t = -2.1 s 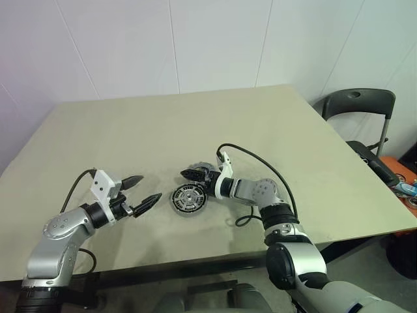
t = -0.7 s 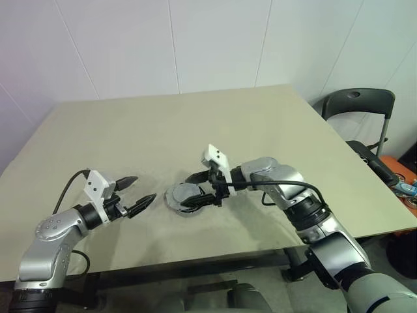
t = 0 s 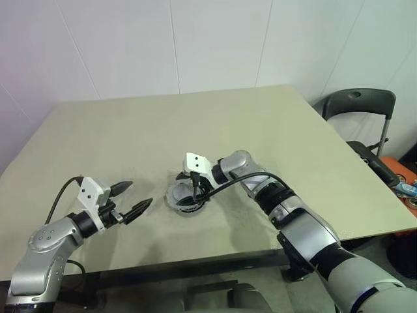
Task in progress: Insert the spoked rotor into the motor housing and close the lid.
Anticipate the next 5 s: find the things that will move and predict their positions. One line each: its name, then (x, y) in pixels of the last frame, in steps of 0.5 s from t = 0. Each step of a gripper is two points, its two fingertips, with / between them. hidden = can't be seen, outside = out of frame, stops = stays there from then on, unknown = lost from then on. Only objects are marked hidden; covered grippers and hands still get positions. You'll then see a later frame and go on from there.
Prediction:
gray round lid: (184, 194) (185, 194) (187, 195) (187, 197) (189, 199) (189, 199) (189, 199) (190, 199) stops
left gripper: (133, 182)/(152, 198) (133, 182)/(152, 198) (132, 182)/(152, 198) (131, 184)/(152, 199) (128, 186)/(150, 200) (128, 185)/(150, 200) (145, 188)/(159, 198) (165, 191)/(171, 194) (176, 193)/(178, 194) (179, 193)/(181, 194) (180, 195)/(182, 196)
right gripper: (176, 179)/(177, 203) (179, 179)/(180, 202) (182, 181)/(184, 203) (182, 184)/(186, 205) (183, 186)/(190, 207) (183, 186)/(189, 207) (184, 186)/(189, 207) (184, 185)/(189, 207) (184, 182)/(188, 203) (183, 173)/(184, 194) (202, 166)/(199, 177)

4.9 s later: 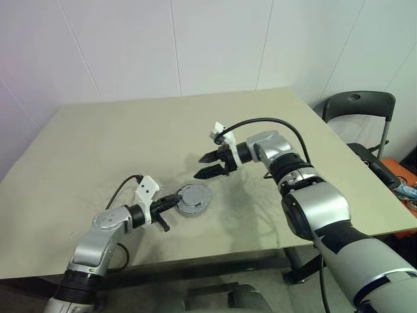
left gripper: (180, 195)/(182, 196) (171, 192)/(173, 193) (153, 189)/(155, 190) (142, 192)/(144, 193) (143, 192)/(145, 194) (143, 193)/(145, 194) (143, 194)/(145, 195) (146, 194)/(147, 195) (146, 194)/(148, 195) (149, 190)/(151, 192) (161, 185)/(163, 186)
right gripper: (199, 161)/(194, 177) (206, 174)/(205, 183) (198, 175)/(198, 196) (194, 186)/(196, 209) (189, 186)/(191, 209) (190, 186)/(192, 207) (190, 184)/(190, 203) (188, 183)/(188, 202) (189, 184)/(190, 203) stops

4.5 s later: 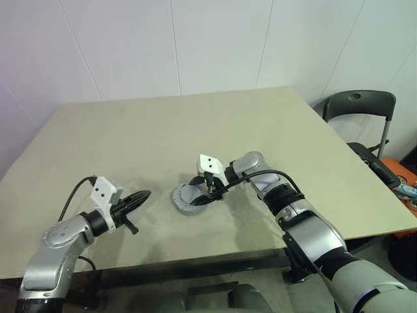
left gripper: (149, 190)/(151, 192) (161, 185)/(163, 186) (173, 179)/(175, 181) (165, 179)/(167, 181) (165, 181)/(167, 183) (165, 181)/(167, 183) (165, 181)/(167, 183) (166, 181)/(168, 183) (166, 181)/(168, 183) stops

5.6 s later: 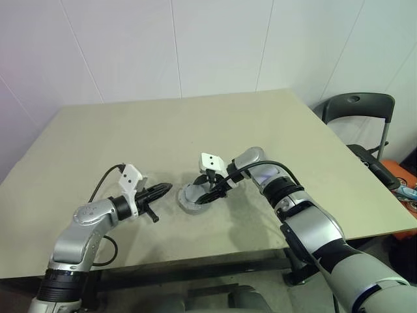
gray round lid: (196, 196) (196, 196) (196, 195) (196, 195) (196, 195) (196, 195) (195, 195) (190, 194) (185, 193) (186, 184) (184, 174)
gray motor housing: (195, 198) (195, 198) (195, 198) (195, 198) (195, 198) (195, 198) (195, 198) (191, 197) (187, 195) (187, 187) (186, 177)
left gripper: (171, 183)/(173, 185) (183, 192)/(185, 194) (184, 196)/(186, 198) (184, 196)/(186, 198) (184, 196)/(186, 198) (184, 196)/(186, 198) (181, 194)/(183, 196) (167, 184)/(167, 186) (152, 174)/(151, 177) (144, 170)/(145, 175) (144, 169)/(148, 176)
right gripper: (194, 183)/(195, 203) (194, 183)/(195, 203) (194, 182)/(195, 201) (199, 166)/(194, 184) (199, 174)/(201, 190) (199, 183)/(208, 195) (200, 189)/(211, 198) (199, 188)/(207, 195) (198, 187)/(202, 192) (199, 178)/(202, 183) (198, 167)/(202, 173)

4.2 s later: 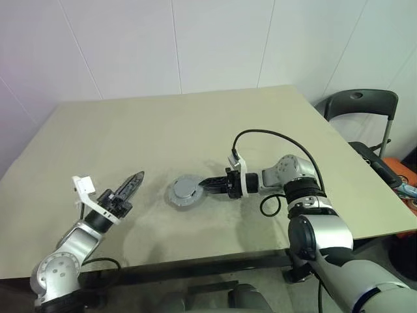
gray round lid: (186, 190) (185, 180) (184, 170) (182, 160) (165, 164) (156, 171) (154, 179) (136, 181) (101, 175) (88, 176) (95, 182)
gray motor housing: (188, 192) (186, 183) (185, 173) (183, 164) (166, 167) (157, 173) (155, 181) (137, 184) (103, 179) (89, 180) (96, 186)
left gripper: (144, 171)/(143, 173) (144, 170)/(146, 175) (144, 169)/(149, 177) (145, 168)/(152, 179) (151, 164)/(158, 177) (153, 166)/(157, 179) (151, 172)/(154, 184) (133, 174)/(136, 185) (98, 168)/(100, 179) (82, 171)/(87, 178) (89, 179)/(101, 181)
right gripper: (199, 184)/(202, 189) (199, 173)/(202, 179) (198, 163)/(202, 170) (197, 153)/(201, 160) (180, 155)/(186, 162) (174, 156)/(180, 164) (173, 156)/(180, 165) (178, 155)/(184, 170) (187, 160)/(187, 183) (191, 163)/(189, 190) (191, 162)/(189, 189)

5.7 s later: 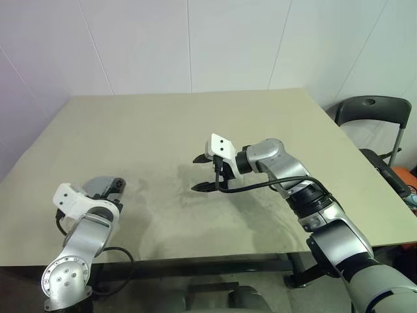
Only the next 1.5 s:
left gripper: (89, 187)/(121, 179) (99, 164)/(138, 168) (108, 162)/(133, 173) (109, 160)/(134, 171)
right gripper: (193, 162)/(191, 188) (213, 155)/(208, 178) (220, 157)/(212, 180) (221, 158)/(213, 181)

